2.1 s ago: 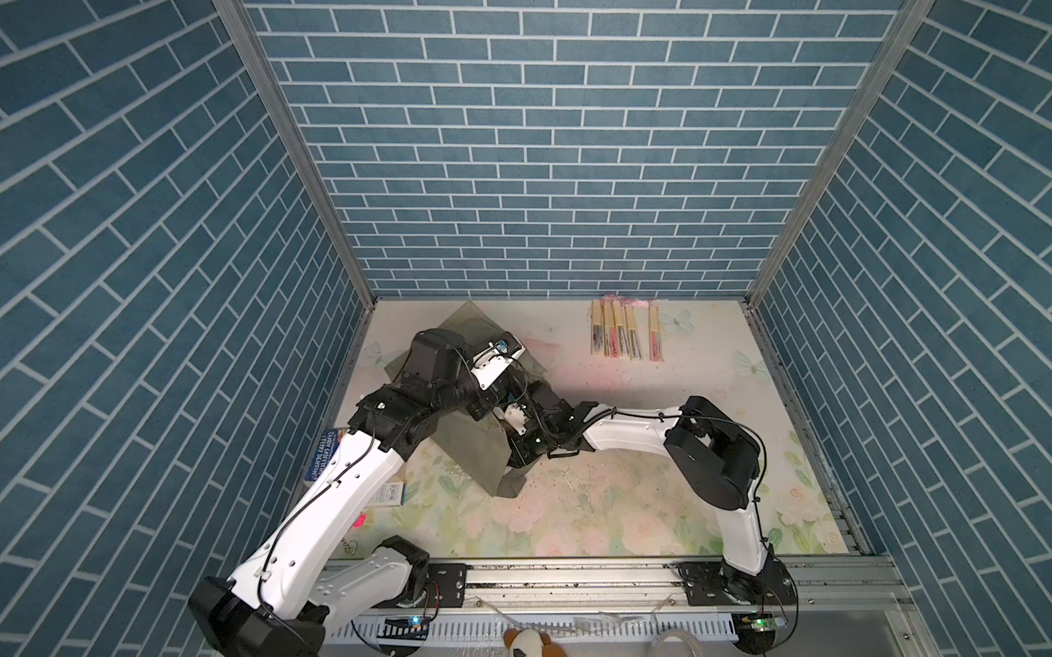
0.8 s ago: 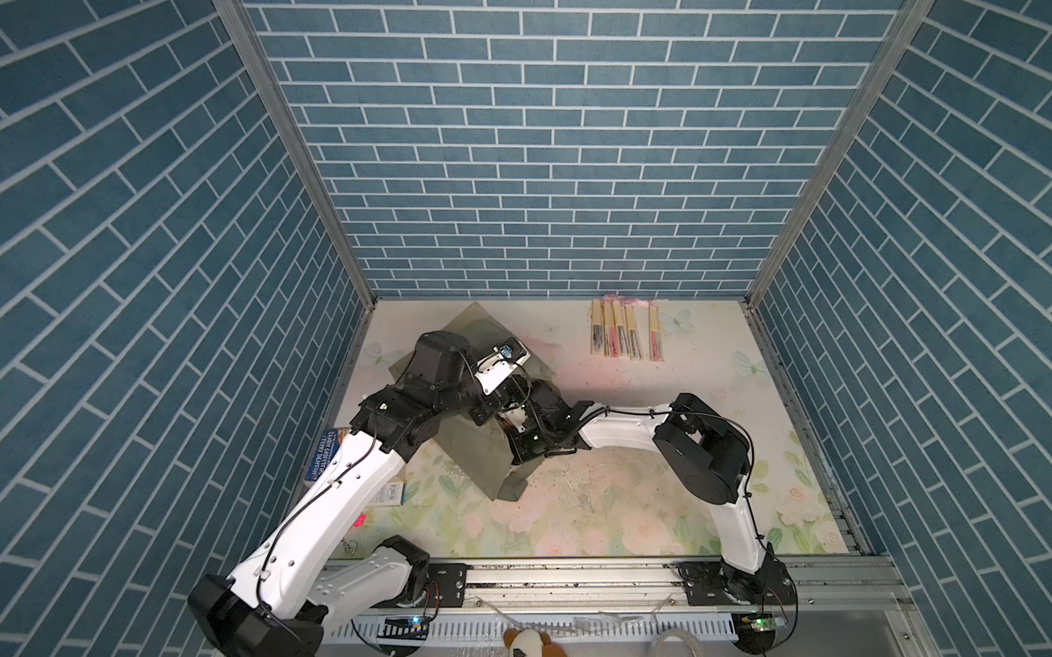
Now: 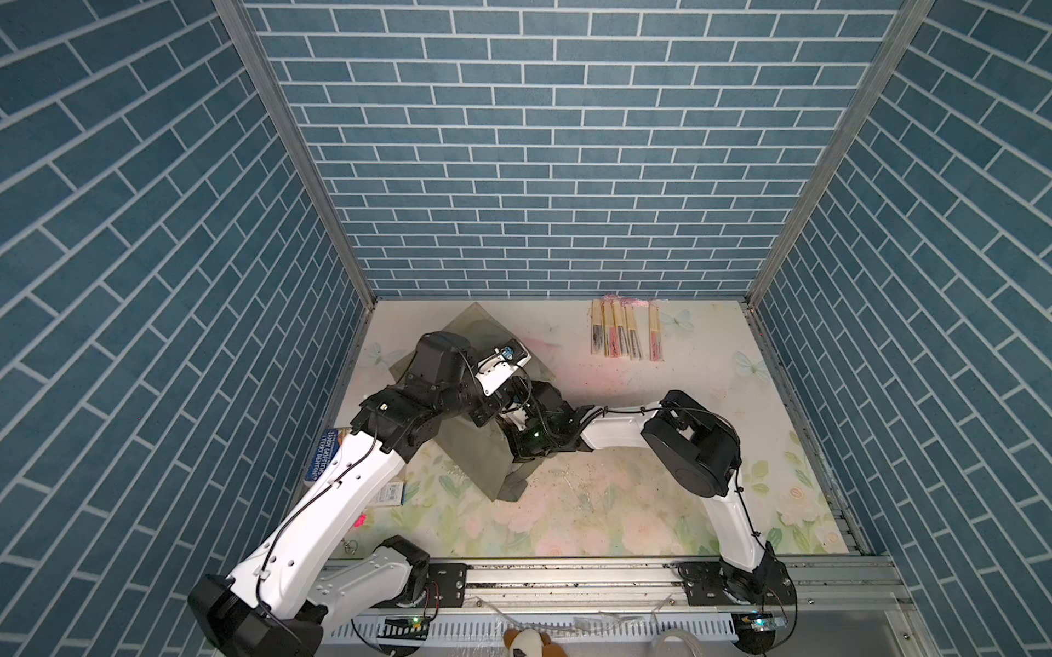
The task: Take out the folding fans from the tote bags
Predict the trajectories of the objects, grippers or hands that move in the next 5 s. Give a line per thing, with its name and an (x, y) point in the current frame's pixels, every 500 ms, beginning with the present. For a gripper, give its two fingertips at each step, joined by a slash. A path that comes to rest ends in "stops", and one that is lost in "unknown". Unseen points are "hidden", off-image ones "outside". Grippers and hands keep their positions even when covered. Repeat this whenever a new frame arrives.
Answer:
purple folding fan: hidden hidden (519, 440) (514, 443) (526, 455) (516, 437) (511, 419) (531, 432) (563, 422) (601, 373) (657, 332)
beige and black folding fan: hidden hidden hidden hidden (488, 430) (502, 466) (512, 490) stops
robot's left gripper: (510, 381)/(510, 381) (510, 381)/(510, 381) (515, 377)/(515, 378) (510, 377)/(510, 377) (475, 390)/(475, 391) (479, 377)/(479, 377) (488, 373)/(489, 374) (491, 379)/(491, 379) stops
robot's right gripper: (491, 459)/(497, 459) (495, 458)/(498, 458) (533, 471)/(536, 470) (531, 472)/(534, 471) (559, 496)/(561, 493) (557, 498)/(558, 496) (522, 436)/(525, 435) (552, 467)/(554, 466) (585, 486)/(586, 483) (605, 387)/(608, 386) (653, 335)/(655, 336)

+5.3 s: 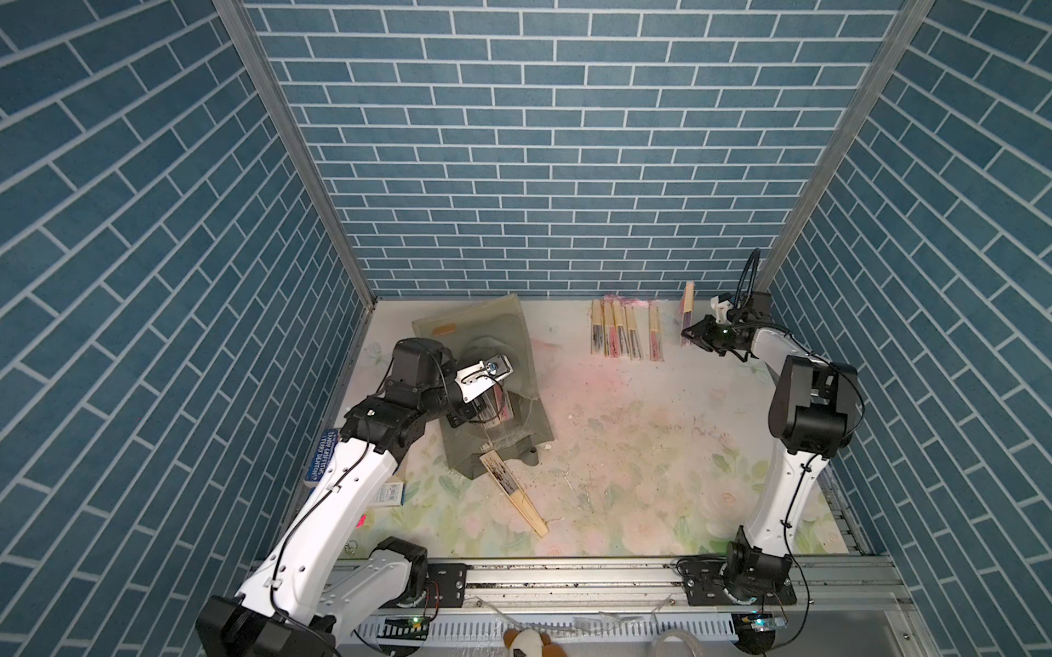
purple folding fan: (687, 310) (672, 333) (662, 333) stops
beige and black folding fan: (513, 491) (513, 491) (513, 491) (513, 491) (513, 491) (513, 491) (513, 491) (513, 491) (513, 491) (513, 491) (544, 485)
robot's right gripper: (681, 333)/(683, 335) (669, 350)/(671, 352) (661, 350)/(663, 352) (661, 347)/(669, 354) (672, 335)/(682, 342) (621, 373)/(632, 375) (557, 454)/(568, 445) (529, 505)/(541, 488) (511, 512)/(524, 491) (512, 507)/(525, 487) (529, 507)/(537, 494)

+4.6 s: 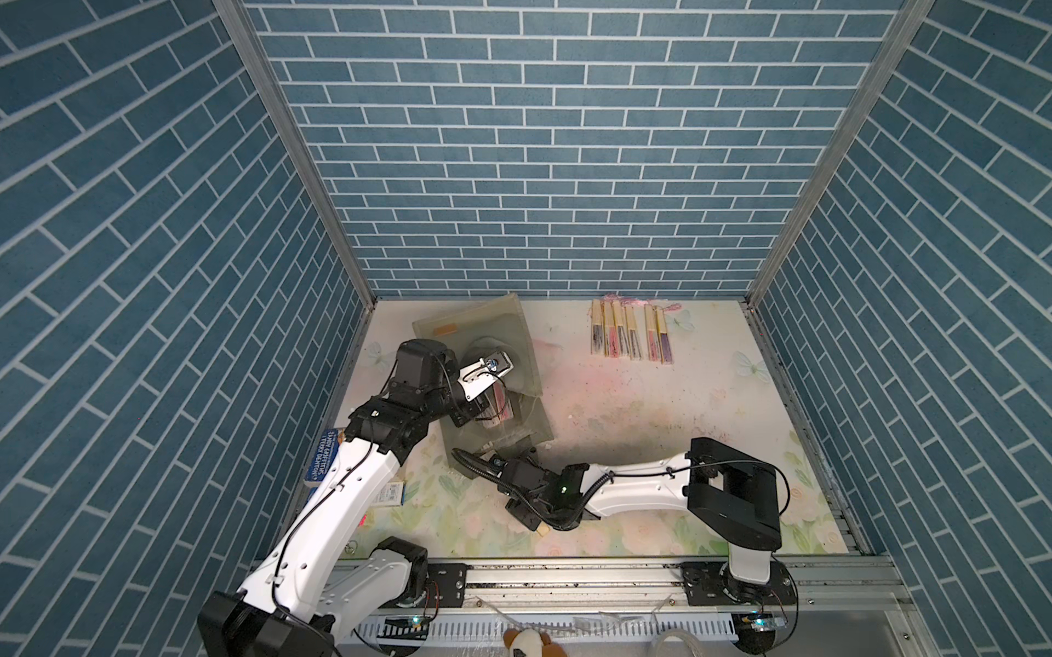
beige and black folding fan: (513, 491) (549, 484) (580, 468) (591, 442) (590, 435) (590, 435) (588, 429) (584, 416) (583, 419) (600, 437) (625, 448)
robot's right gripper: (513, 507)/(525, 488) (539, 508)/(548, 494) (602, 478)/(617, 466) (622, 433)/(639, 427) (606, 403)/(624, 399) (611, 439)/(628, 439) (598, 422)/(615, 423) (583, 397)/(601, 398) (574, 406)/(595, 402) (603, 429)/(624, 420) (617, 434)/(639, 429)

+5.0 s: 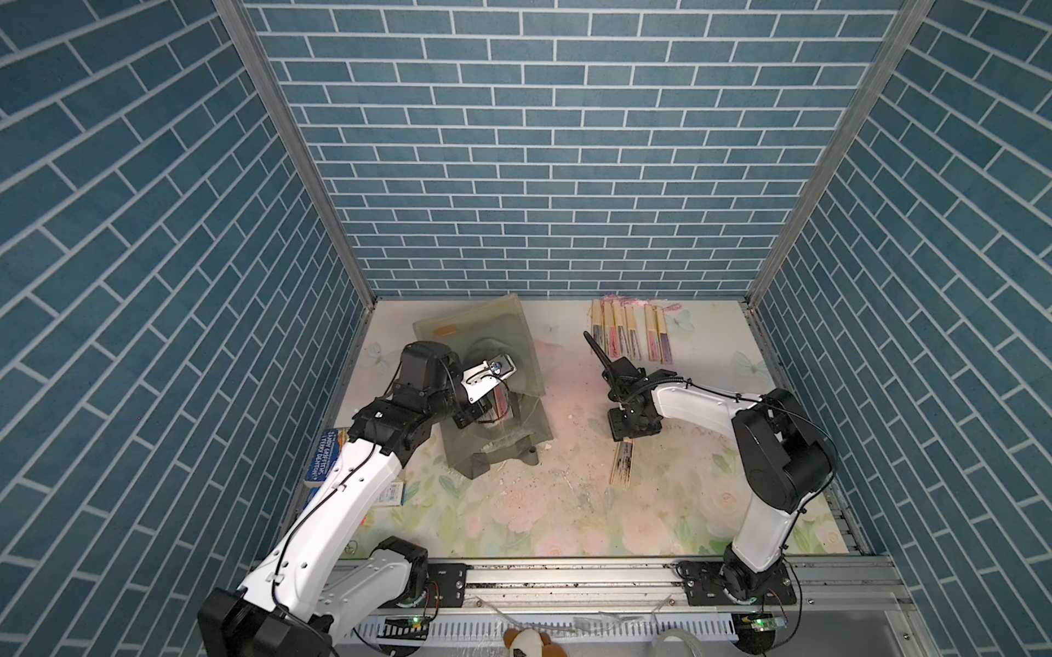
beige and black folding fan: (625, 448) (631, 454) (639, 456) (654, 440) (688, 400) (699, 360) (693, 337) (682, 333) stops
robot's right gripper: (617, 435)/(640, 431) (628, 453)/(646, 451) (631, 449)/(641, 448) (649, 440)/(659, 440) (691, 388)/(700, 391) (695, 352)/(704, 353) (687, 333)/(695, 333) (673, 333)/(682, 333) (668, 332)/(680, 333) (672, 322)/(685, 325) (623, 351)/(631, 355)

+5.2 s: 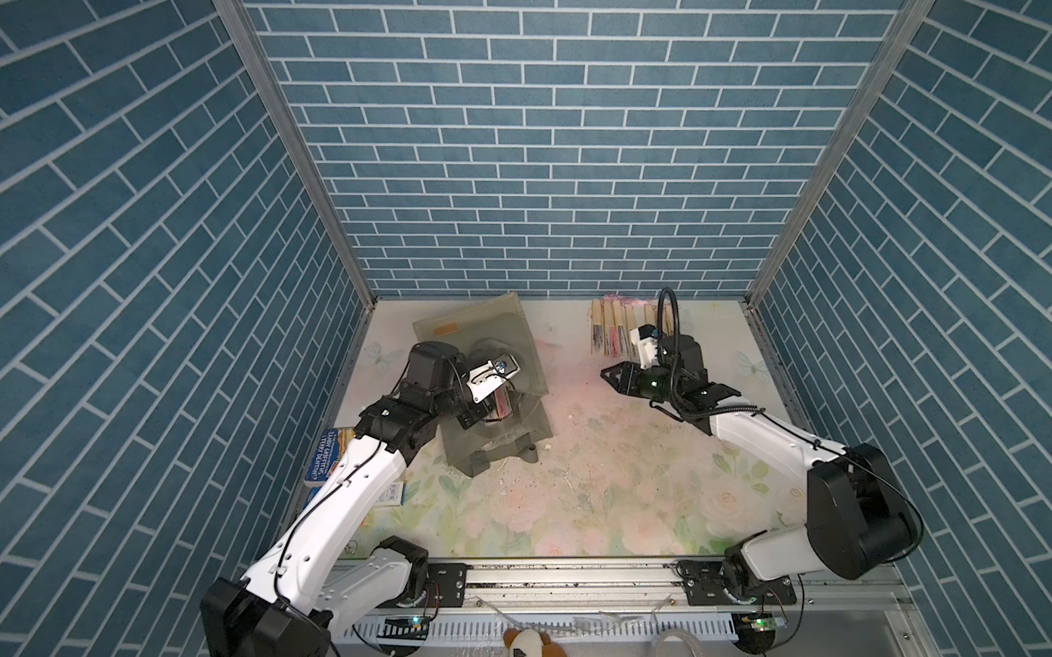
robot's right gripper: (602, 373)/(609, 375) (541, 453)/(550, 448) (509, 461)/(519, 452) (509, 442)/(519, 434) (501, 422)/(512, 412) (511, 439)/(521, 427) (501, 420)/(513, 406) (500, 391)/(519, 380) (494, 399)/(505, 396) (494, 405)/(497, 405) (514, 414)/(516, 413)

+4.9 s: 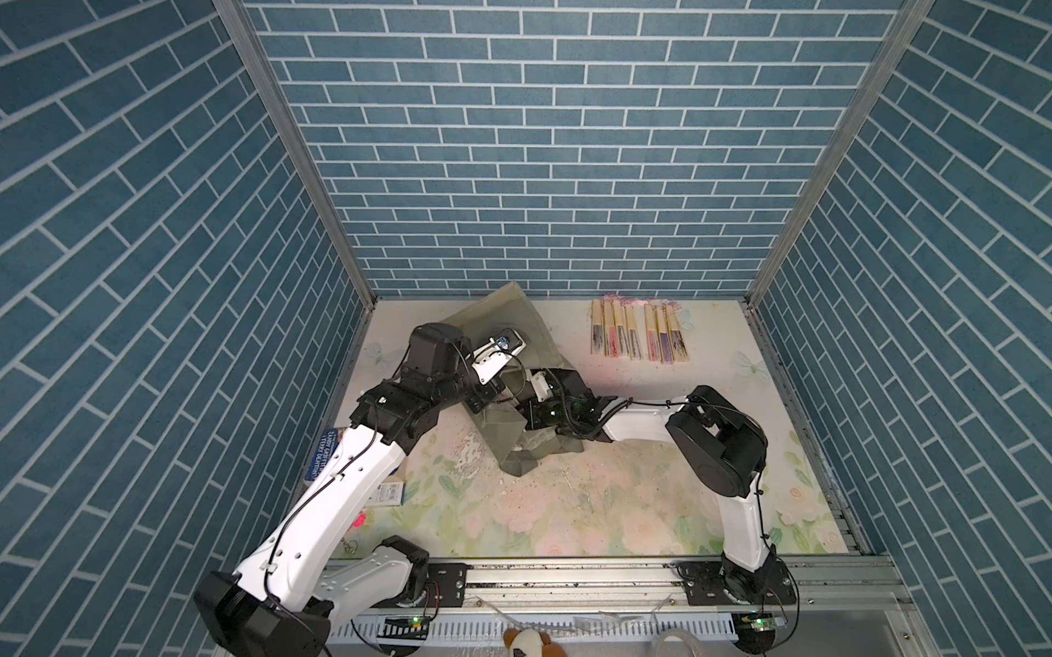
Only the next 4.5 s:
pink folding fan: hidden hidden hidden (518, 419) (535, 441) (551, 447) (584, 413) (629, 357) (678, 325) (699, 332)
robot's right gripper: (513, 413)/(515, 412) (508, 427)/(511, 426) (521, 421)/(524, 419) (533, 437)/(535, 436) (557, 469)/(558, 467) (579, 475)/(580, 473) (603, 453)/(604, 451) (636, 386)/(638, 386) (681, 343)/(683, 344) (705, 344)/(707, 345)

